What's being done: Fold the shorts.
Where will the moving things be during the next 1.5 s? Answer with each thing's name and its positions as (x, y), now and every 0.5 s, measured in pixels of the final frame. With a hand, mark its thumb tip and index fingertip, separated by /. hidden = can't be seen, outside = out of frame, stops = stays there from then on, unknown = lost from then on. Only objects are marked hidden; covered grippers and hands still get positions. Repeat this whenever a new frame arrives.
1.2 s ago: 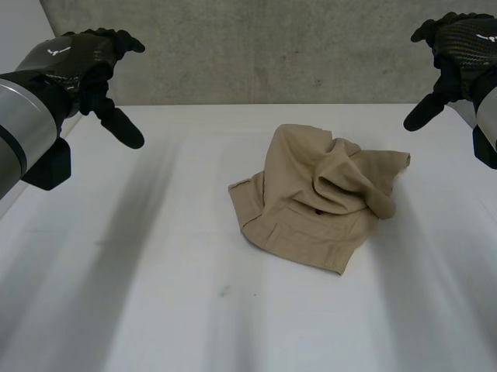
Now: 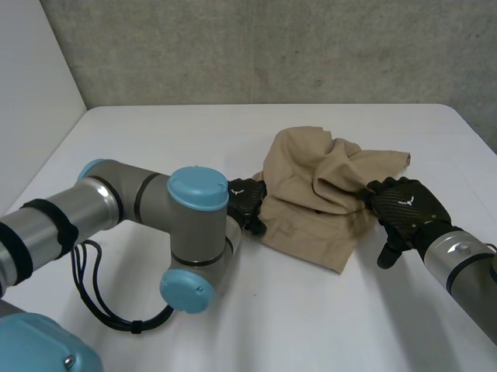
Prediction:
tan shorts: (316, 197) (213, 161) (250, 209) (267, 223)
left robot hand: (262, 229)/(263, 190) (166, 105)/(166, 82) (303, 179)/(327, 113) (226, 192)/(240, 119)
right robot hand: (383, 264)/(358, 195) (380, 268)/(354, 200) (382, 258)/(363, 189) (373, 252)/(346, 177)

